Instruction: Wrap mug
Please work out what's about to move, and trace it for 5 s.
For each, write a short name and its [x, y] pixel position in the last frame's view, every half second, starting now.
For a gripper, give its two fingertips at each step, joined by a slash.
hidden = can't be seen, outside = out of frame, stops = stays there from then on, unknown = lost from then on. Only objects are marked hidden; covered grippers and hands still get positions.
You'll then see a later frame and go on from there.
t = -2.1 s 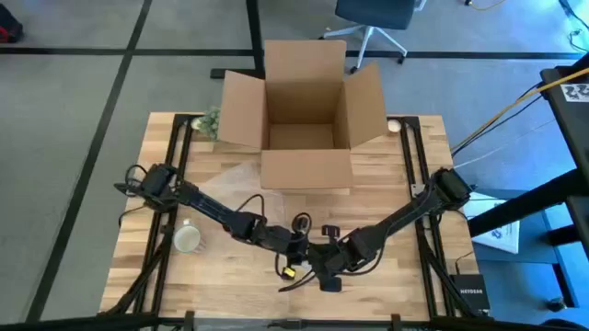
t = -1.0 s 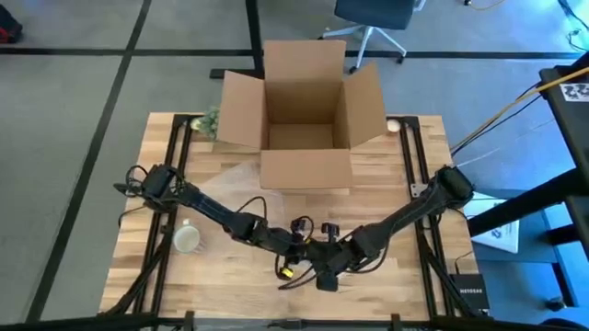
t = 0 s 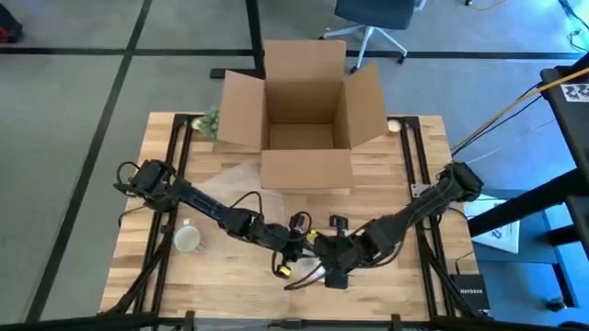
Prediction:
bubble-wrapped mug: [313, 263] [315, 262] [317, 257] [313, 252] [305, 247] [306, 246] [309, 246] stops
left gripper: [314, 253]/[312, 258] [313, 254]/[312, 260] [318, 249]/[316, 255] [309, 241]/[306, 247] [288, 232]/[287, 239] [289, 235]/[287, 242] [293, 239]/[291, 246] stops
right gripper: [306, 248]/[305, 257] [321, 256]/[319, 264] [321, 257]/[319, 264] [312, 249]/[310, 258] [303, 239]/[302, 249] [300, 240]/[300, 248] [302, 242]/[302, 248] [312, 238]/[311, 246] [306, 240]/[305, 248] [302, 242]/[301, 248] [321, 239]/[320, 248]

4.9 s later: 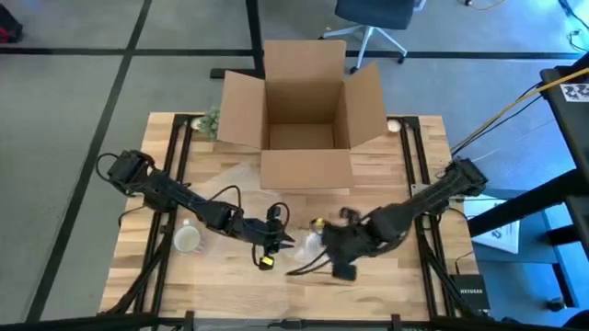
left gripper: [295, 241]/[294, 246] [296, 241]/[295, 246] [297, 241]/[295, 246] [297, 241]/[295, 247] [297, 242]/[295, 247] [297, 242]/[296, 247] [303, 242]/[301, 248] [308, 243]/[306, 249] stops
right gripper: [319, 238]/[318, 246] [329, 242]/[327, 252] [315, 241]/[314, 253] [310, 240]/[310, 251] [306, 240]/[305, 250] [302, 239]/[302, 248] [302, 242]/[302, 249] stops

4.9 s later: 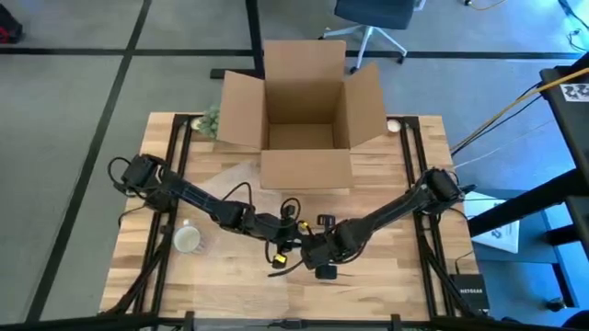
left gripper: [310, 240]/[308, 246] [311, 240]/[309, 246] [311, 240]/[309, 246] [310, 240]/[308, 246] [310, 241]/[308, 246] [310, 242]/[308, 247] [309, 243]/[307, 248] [309, 243]/[307, 248] [310, 243]/[307, 249] [302, 250]/[300, 255] [292, 244]/[290, 250]
right gripper: [305, 245]/[305, 250] [306, 244]/[306, 250] [307, 244]/[307, 249] [310, 241]/[310, 248] [309, 240]/[309, 247] [307, 242]/[307, 249] [307, 244]/[307, 251] [313, 243]/[313, 256] [312, 249]/[311, 260] [321, 258]/[320, 268] [317, 200]/[316, 210]

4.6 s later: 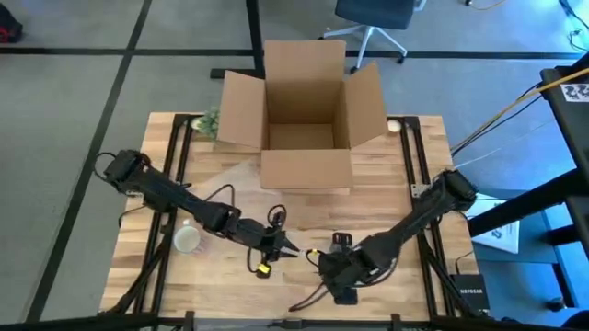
bubble-wrapped mug: hidden hidden [311, 109] [300, 109] [297, 123] [280, 135] stops
left gripper: [300, 251]/[298, 257] [290, 242]/[288, 248] [280, 234]/[277, 240] [282, 223]/[280, 229] [282, 223]/[280, 230] [282, 223]/[280, 230] [281, 224]/[279, 230] [262, 231]/[260, 238] [222, 225]/[213, 238] [200, 225]/[185, 237] [196, 229]/[182, 238]
right gripper: [323, 260]/[322, 270] [316, 185]/[315, 195] [308, 109]/[307, 120] [297, 106]/[296, 116] [294, 109]/[294, 120] [289, 107]/[283, 126] [289, 119]/[281, 139] [289, 181]/[290, 204] [300, 222]/[300, 243] [302, 244]/[300, 260] [301, 247]/[299, 262]

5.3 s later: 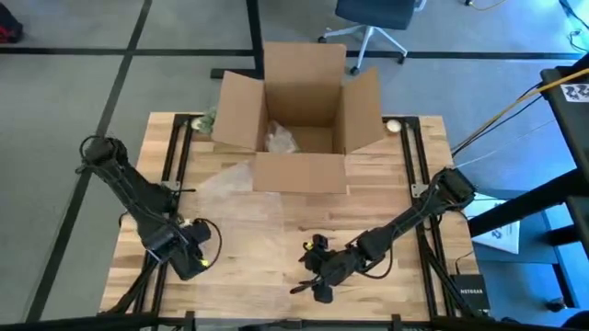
white patterned mug: [189, 239] [192, 238] [196, 237] [208, 236] [218, 234] [231, 234] [252, 236] [262, 241] [272, 250] [288, 234] [292, 235]
bubble wrap sheet: [241, 241] [241, 241] [241, 241] [242, 241] [244, 241] [257, 244] [279, 250] [284, 251] [290, 248] stops
left gripper: [196, 232]/[183, 239] [199, 233]/[188, 239] [201, 235]/[193, 239] [212, 235]/[206, 240] [221, 234]/[215, 238] [233, 233]/[227, 238] [249, 234]/[245, 240] [260, 239]/[255, 245] [267, 247]/[262, 252] [282, 231]/[278, 237] [286, 232]/[281, 240]
right gripper: [301, 247]/[298, 261] [299, 249]/[297, 264] [296, 251]/[297, 266] [297, 262]/[297, 272] [290, 270]/[290, 276] [301, 266]/[300, 272] [327, 258]/[325, 263] [323, 271]/[321, 276] [336, 258]/[334, 263] [331, 262]/[330, 267] [332, 262]/[330, 267]

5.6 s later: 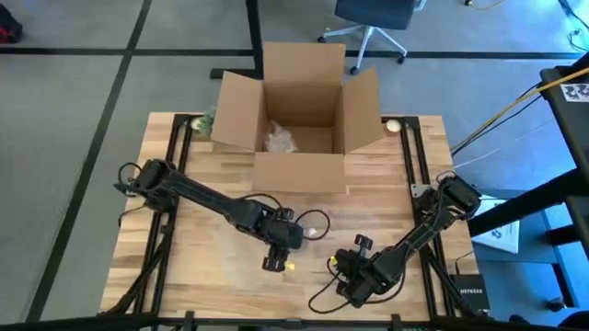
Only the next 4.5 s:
bubble wrap sheet: [288, 247] [288, 247] [288, 247] [288, 247] [285, 247] [275, 245] stops
left gripper: [290, 234]/[284, 243] [273, 227]/[270, 239] [262, 229]/[260, 240] [266, 234]/[265, 246] [273, 237]/[272, 250] [278, 236]/[277, 249] [278, 227]/[278, 240] [285, 236]/[284, 249] [287, 233]/[285, 247] [287, 230]/[285, 243]
right gripper: [333, 261]/[331, 267] [355, 252]/[350, 262] [371, 250]/[364, 261] [359, 250]/[354, 258] [331, 244]/[330, 248] [299, 229]/[298, 232] [288, 234]/[287, 238] [287, 236]/[286, 240] [287, 236]/[286, 240] [292, 230]/[291, 238]

